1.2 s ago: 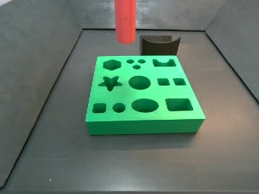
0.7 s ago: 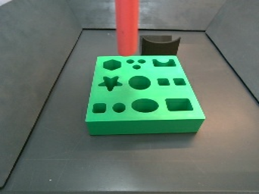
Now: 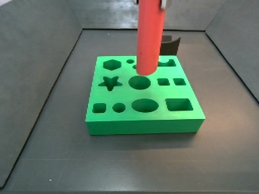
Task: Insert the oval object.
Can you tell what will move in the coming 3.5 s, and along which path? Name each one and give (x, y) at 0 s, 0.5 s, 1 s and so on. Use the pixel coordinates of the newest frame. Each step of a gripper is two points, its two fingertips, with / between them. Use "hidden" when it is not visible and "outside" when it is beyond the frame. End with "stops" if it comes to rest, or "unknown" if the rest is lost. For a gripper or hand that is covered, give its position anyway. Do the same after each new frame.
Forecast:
red oval peg: (150, 32) (147, 40) (149, 50) (149, 62) (151, 68) (154, 72) (151, 78) (149, 85)
gripper: (163, 5)/(141, 2) (157, 22)/(141, 16) (152, 38)/(143, 30) (149, 54)/(148, 43) (154, 64)/(156, 52) (151, 64)/(152, 53) (141, 65)/(142, 54) (147, 77)/(147, 66)

